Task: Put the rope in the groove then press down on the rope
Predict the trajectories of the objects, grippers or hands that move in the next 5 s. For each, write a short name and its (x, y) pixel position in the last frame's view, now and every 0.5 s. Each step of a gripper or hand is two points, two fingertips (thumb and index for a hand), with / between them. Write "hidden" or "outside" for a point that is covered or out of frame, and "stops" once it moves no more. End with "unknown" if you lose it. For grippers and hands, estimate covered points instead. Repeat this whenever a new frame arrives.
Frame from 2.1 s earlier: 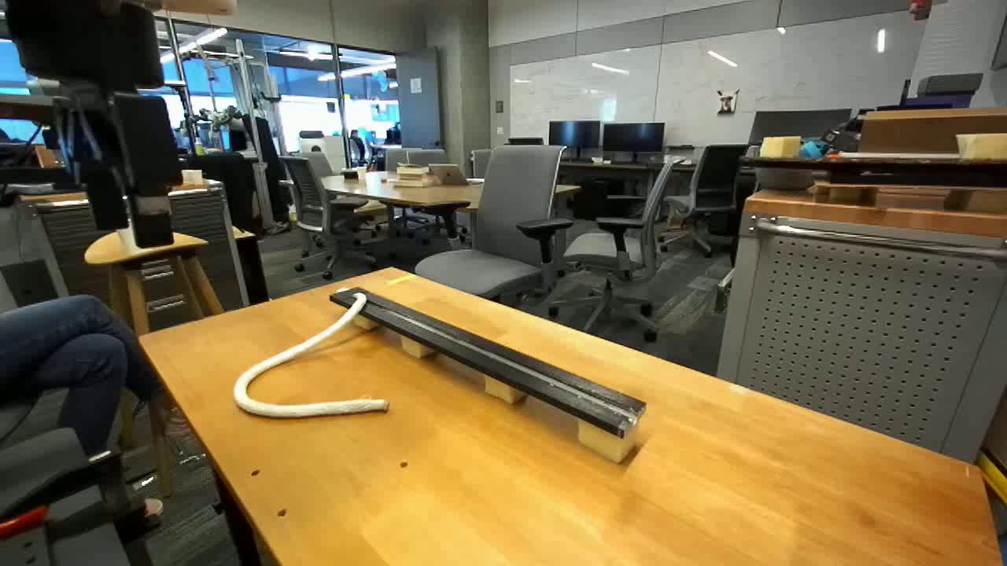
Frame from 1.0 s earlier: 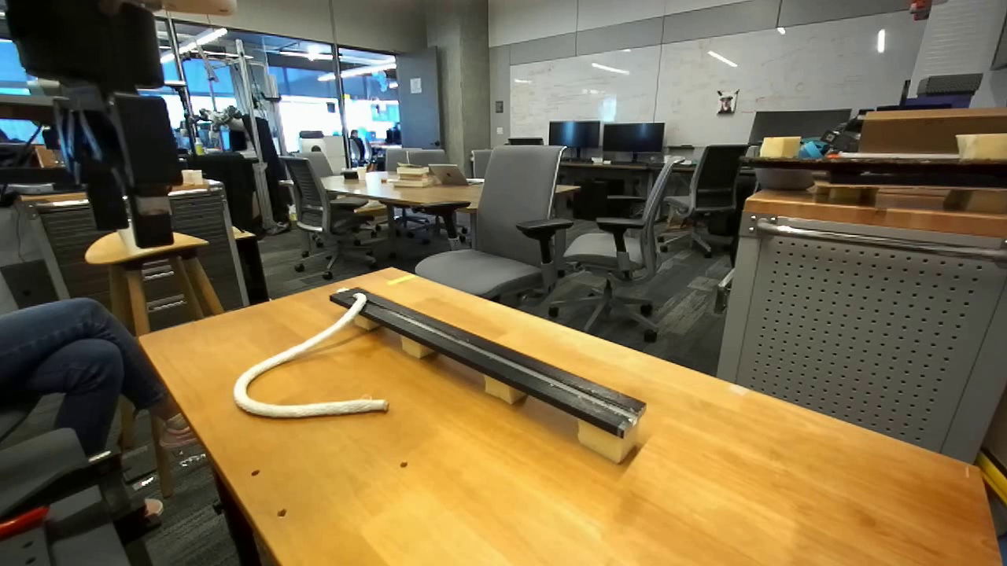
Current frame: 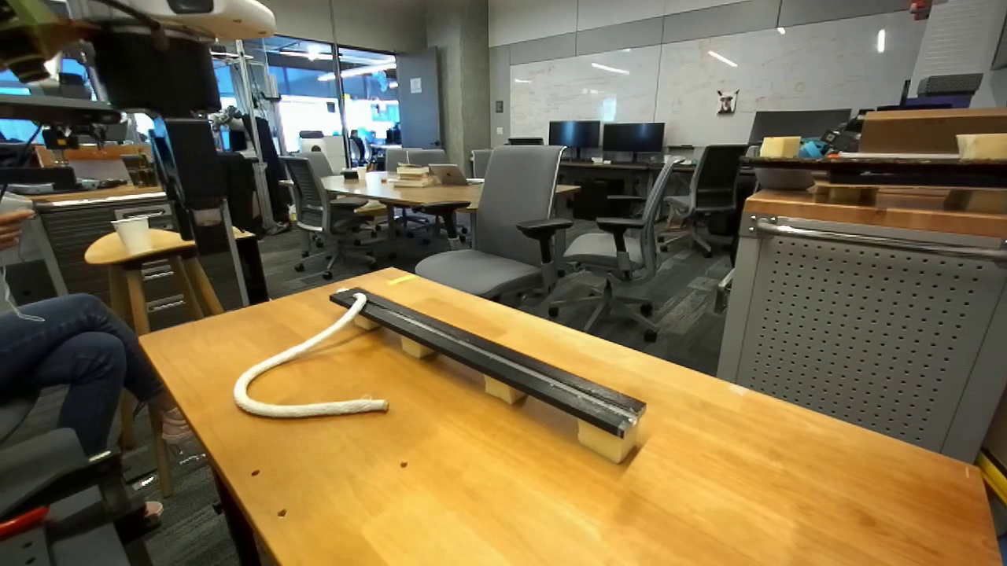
human hand: (9, 201)/(33, 212) (32, 221)/(58, 229) (47, 237)/(72, 244) (49, 255)/(73, 261) (44, 250)/(68, 255) (36, 219)/(58, 224) (28, 188)/(47, 193) (24, 192)/(47, 198) (19, 197)/(43, 203) stops
gripper: (215, 252)/(196, 240) (258, 296)/(258, 278) (314, 304)/(319, 280) (342, 331)/(351, 304) (366, 350)/(375, 324) (384, 369)/(395, 339) (385, 365)/(394, 335) (383, 388)/(396, 357) (368, 423)/(384, 390) (369, 425)/(379, 402) (379, 410)/(380, 406)

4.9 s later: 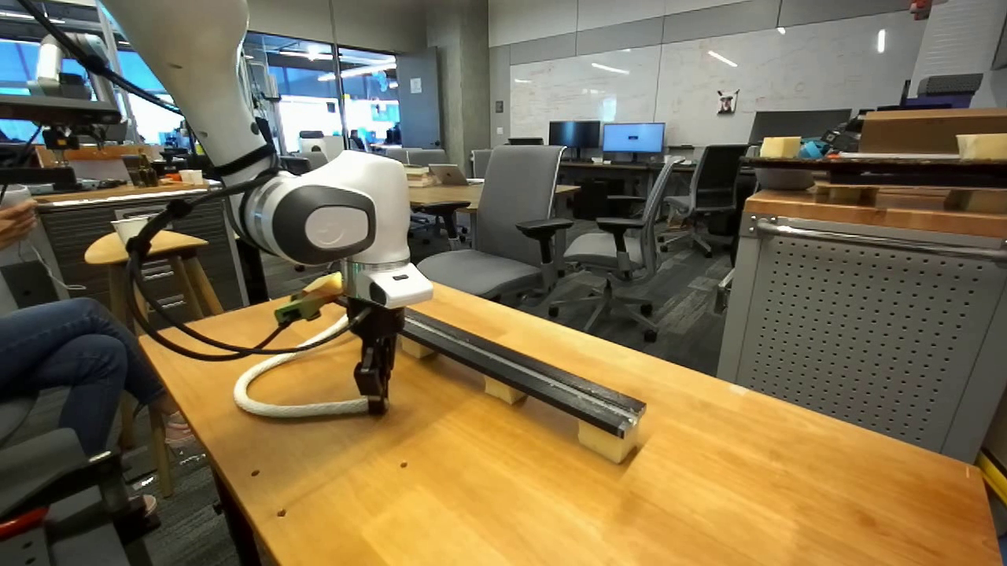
white rope: (304, 371) (307, 373) (321, 378) (356, 367) (390, 345) (418, 318) (440, 293) (458, 269) (470, 264) (486, 264) (492, 271)
human hand: (14, 195)/(36, 201) (16, 196)/(38, 203) (40, 184)/(65, 192) (70, 141)/(92, 143) (105, 131)/(126, 129) (126, 117)/(148, 119) (139, 108)/(160, 110) (154, 117)/(175, 122) (164, 136)/(187, 142) (160, 140)/(182, 147) (137, 149)/(161, 156)
gripper: (377, 413)/(381, 404) (381, 413)/(383, 408) (406, 425)/(409, 420) (449, 375)/(452, 370) (479, 309)/(482, 306) (505, 258)/(508, 255) (530, 214)/(533, 212) (549, 184)/(553, 181) (571, 184)/(576, 181) (598, 204)/(602, 200) (602, 213)/(606, 210)

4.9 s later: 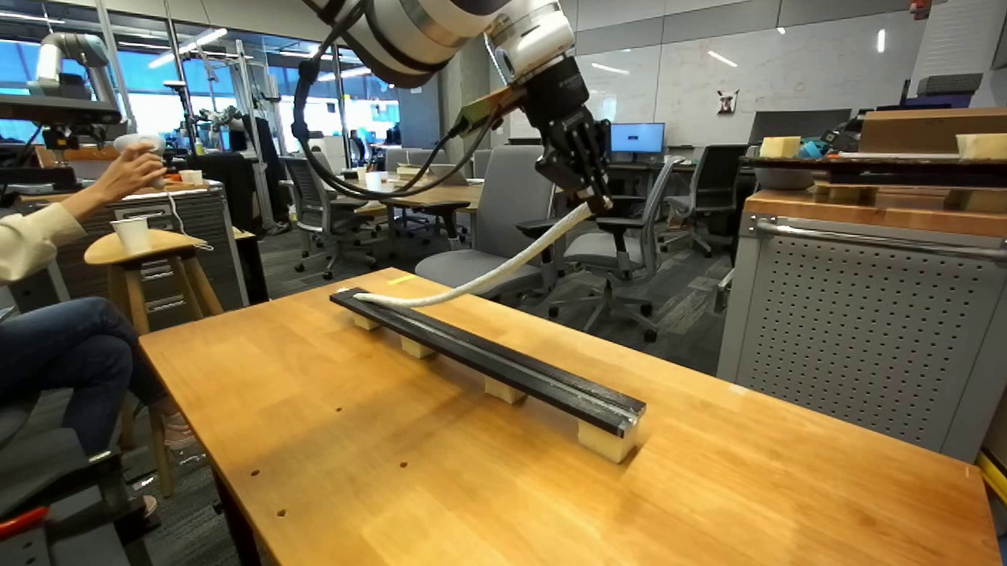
white rope: (493, 267) (488, 294) (493, 297) (495, 294) (491, 317) (487, 332) (485, 344) (485, 349) stops
human hand: (137, 146)/(161, 152) (136, 168)/(160, 176) (131, 164)/(154, 171) (135, 181)/(158, 190) (144, 204)/(167, 211) (145, 218)/(169, 225) (149, 230)/(173, 236) (155, 239)/(178, 245) (158, 244)/(181, 250) stops
gripper: (603, 210)/(607, 206) (591, 242)/(595, 239) (605, 268)/(609, 264) (612, 281)/(617, 277) (610, 313)/(615, 308) (614, 350)/(619, 345) (608, 378)/(614, 374) (616, 388)/(621, 383) (619, 400)/(624, 396) (620, 409)/(625, 405) (622, 418)/(628, 414)

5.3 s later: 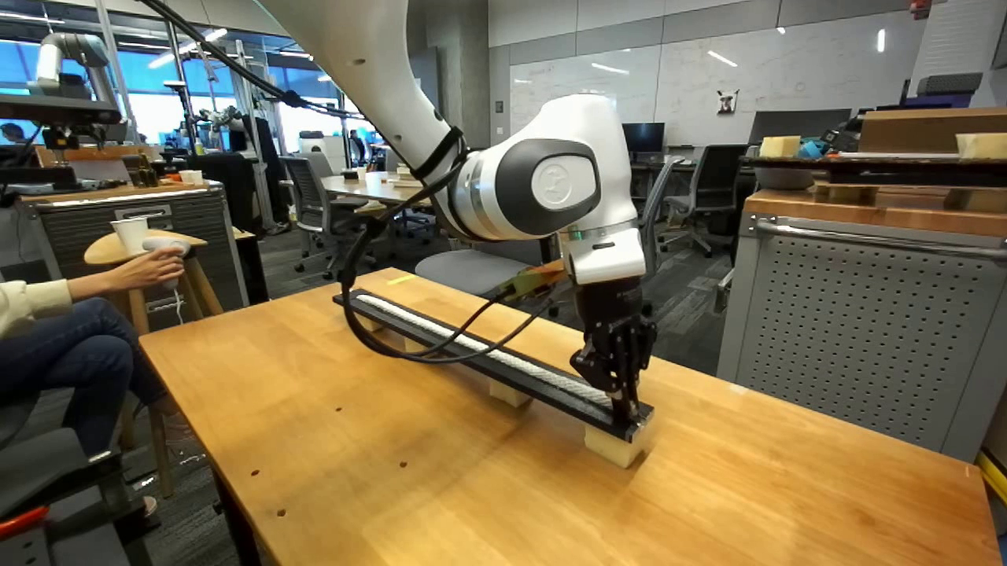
human hand: (161, 247)/(184, 253) (152, 231)/(175, 236) (143, 215)/(167, 219) (121, 181)/(145, 184) (103, 160)/(125, 162) (85, 139)/(106, 141) (59, 131)/(79, 134) (28, 135)/(48, 139) (14, 146)/(36, 153) (10, 175)/(31, 184) (12, 157)/(31, 160)
gripper: (625, 415)/(630, 411) (625, 416)/(633, 410) (616, 418)/(647, 392) (599, 363)/(631, 331) (552, 328)/(568, 300) (490, 302)/(492, 282) (434, 276)/(425, 263) (397, 289)/(383, 278) (380, 299)/(364, 289) (380, 301)/(364, 291) (375, 288)/(358, 280)

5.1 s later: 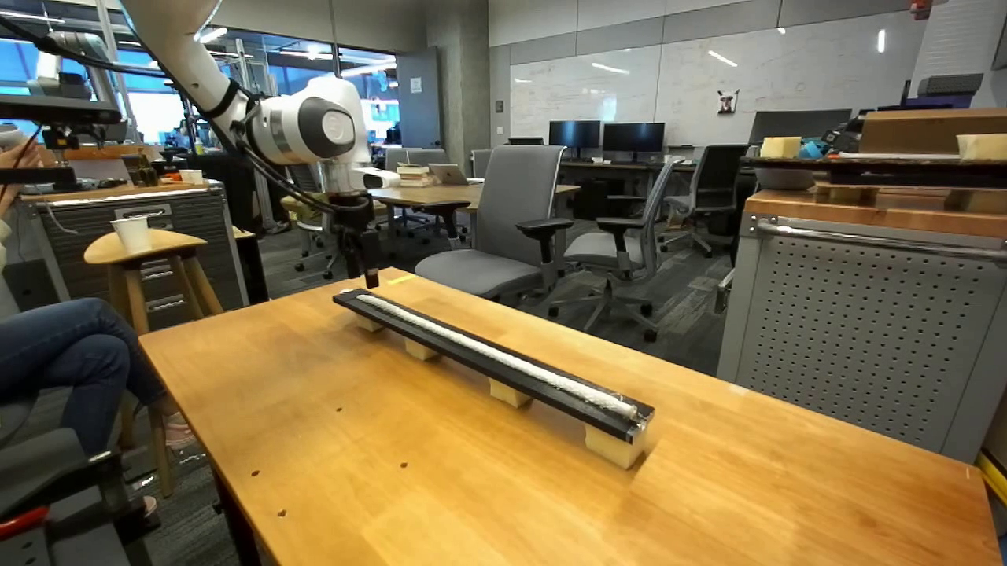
human hand: (13, 154)/(31, 157) (29, 149)/(48, 153) (27, 153)/(46, 157) (20, 158)/(40, 164) (23, 174)/(45, 180) (16, 185)/(38, 191) (6, 186)/(23, 192) outside (2, 152)/(13, 159) (2, 149)/(14, 155) (8, 159)/(24, 165)
gripper: (374, 286)/(356, 278) (375, 278)/(357, 271) (378, 292)/(367, 288) (368, 291)/(367, 291) (368, 297)/(366, 296) (371, 299)/(370, 298) (373, 300)/(371, 299) (379, 300)/(377, 299) stops

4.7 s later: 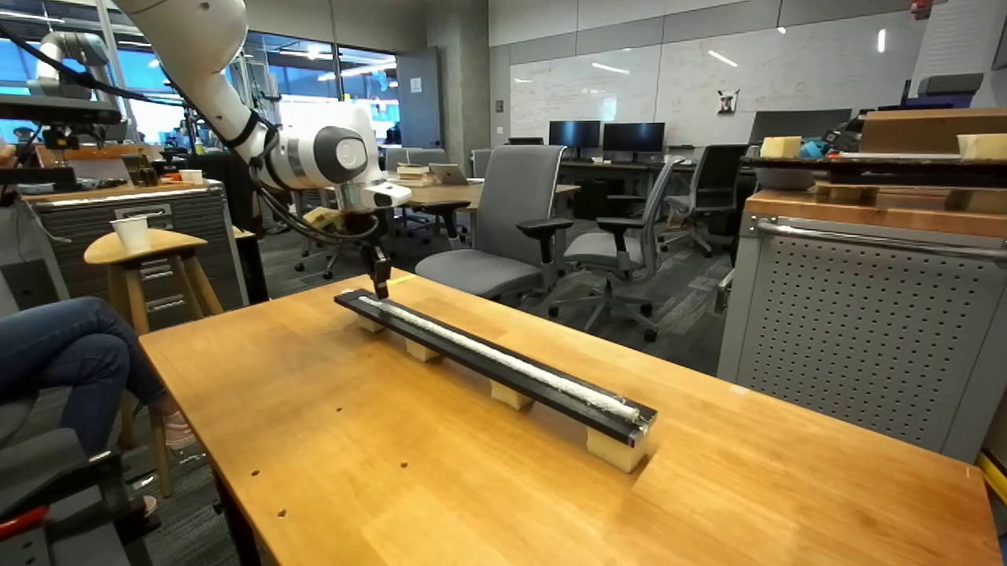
human hand: (3, 146)/(16, 152) (13, 170)/(31, 176) (19, 186)/(41, 192) (19, 191)/(42, 197) (14, 195)/(36, 202) (6, 198)/(25, 205) (4, 189)/(20, 197) (4, 187)/(20, 195) (10, 195)/(30, 203) (18, 207)/(42, 215) (19, 214)/(41, 222)
gripper: (385, 297)/(383, 296) (379, 301)/(377, 300) (382, 307)/(381, 306) (391, 309)/(390, 308) (398, 311)/(397, 310) (398, 312)/(397, 310) (397, 312)/(397, 310) (403, 314)/(403, 312) (406, 318)/(406, 316) (416, 321)/(415, 320) (426, 326)/(426, 324)

